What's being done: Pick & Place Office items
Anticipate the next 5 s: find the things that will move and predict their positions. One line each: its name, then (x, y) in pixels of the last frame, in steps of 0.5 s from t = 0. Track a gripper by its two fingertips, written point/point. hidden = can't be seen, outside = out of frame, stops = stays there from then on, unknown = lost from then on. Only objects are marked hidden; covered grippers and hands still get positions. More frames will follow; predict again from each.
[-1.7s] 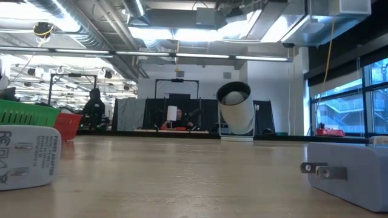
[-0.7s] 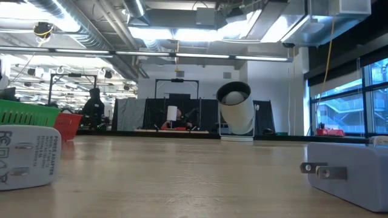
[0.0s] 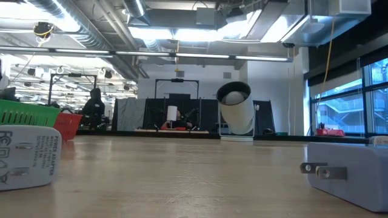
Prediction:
small white charger: (381, 143) (381, 143) (381, 143) (381, 143) (381, 143) (381, 143) (376, 143) (369, 143) (363, 142) (363, 142) (357, 141)
robot's left gripper: outside (103, 1)/outside outside outside outside (37, 59)/(50, 52) (133, 17)/(149, 4) (152, 21)/(162, 13) (153, 27)/(161, 22) (154, 30)/(161, 26) (154, 30)/(161, 26)
robot's right gripper: outside outside outside outside outside (357, 8)/(341, 31) (347, 103)/(377, 105) (341, 131)/outside (340, 133)/outside (332, 145)/(380, 153) (344, 148)/(371, 151)

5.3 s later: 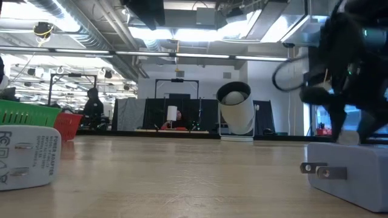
small white charger: (349, 139) (287, 54) (269, 4) hidden hidden (227, 9) (227, 9) (227, 8) (217, 12) (130, 22) (30, 29)
robot's left gripper: (154, 30)/(162, 26) (154, 30)/(165, 26) (159, 28)/(172, 21) outside outside (217, 20)/outside (223, 25)/(242, 2) (233, 15)/(242, 1) (232, 15)/(242, 1) (127, 34)/(135, 25) outside
robot's right gripper: (336, 142)/(352, 146) (274, 59)/(283, 67) outside outside (242, 3)/(242, 9) (236, 20)/(235, 25) (229, 10)/(228, 15) (229, 10)/(228, 14) (237, 3)/(232, 19) (297, 16)/(286, 40) (308, 45)/(295, 63)

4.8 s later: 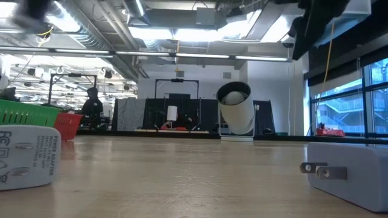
small white charger: (25, 21) (36, 40) hidden hidden hidden hidden hidden hidden hidden hidden hidden
white power adapter with printed label: (27, 157) (27, 157) (27, 157) (27, 157) (27, 157) (27, 157) (32, 156) (139, 83) hidden hidden hidden
robot's left gripper: (33, 24)/(36, 18) outside outside (79, 48)/(86, 25) outside (57, 99)/outside (81, 147)/(16, 160) (158, 88)/(141, 93) outside outside outside
robot's right gripper: (307, 40)/(295, 59) (303, 41)/(292, 61) (314, 33)/(302, 58) (327, 24)/(314, 54) (329, 16)/(325, 50) (333, 13)/(330, 48) (326, 16)/(323, 49) (318, 19)/(317, 49) (311, 21)/(313, 49) (293, 20)/(300, 45) (288, 19)/(297, 44)

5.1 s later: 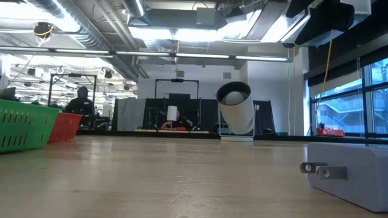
robot's left gripper: outside outside outside outside outside (37, 70)/(43, 57) (84, 36)/(97, 15) (103, 36)/(117, 16) (115, 37)/(131, 20) (152, 24)/(167, 6) outside
robot's right gripper: (288, 19)/(297, 44) (288, 19)/(297, 45) (284, 37)/(294, 57) (289, 45)/(299, 67) (383, 10)/(374, 61) outside outside outside outside outside outside

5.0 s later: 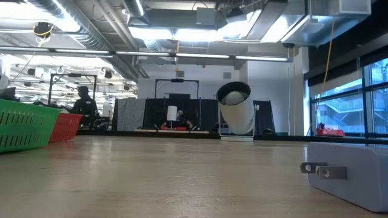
robot's left gripper: outside outside outside outside outside outside outside outside (176, 38)/(184, 35) (11, 48)/(15, 44) outside
robot's right gripper: outside outside outside outside outside outside outside outside/(213, 0) outside/(221, 7) (230, 6)/(233, 33) (230, 8)/(233, 34)

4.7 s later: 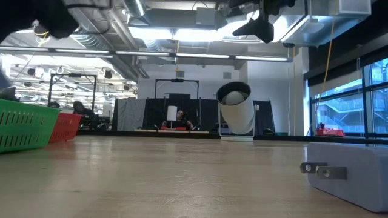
plain white two-prong charger: (354, 176) (354, 176) (354, 176) (354, 176) (354, 176) (354, 176) (352, 165) hidden hidden hidden (206, 19)
blue-grey box: (1, 81) (4, 88) (6, 94) (8, 99) stops
robot's left gripper: outside outside outside (48, 55)/(54, 49) (67, 51)/(77, 40) (68, 50)/(79, 38) (72, 50)/(83, 39) (78, 51)/(89, 41) (121, 44)/(136, 34) (166, 25)/(182, 9) (200, 18)/outside
robot's right gripper: (229, 8)/(233, 34) (232, 8)/(235, 35) outside/(239, 33) outside/(279, 55) outside/(325, 110) outside/(326, 165) outside/(345, 169) (250, 14)/(251, 41) outside outside (227, 15)/(232, 18)

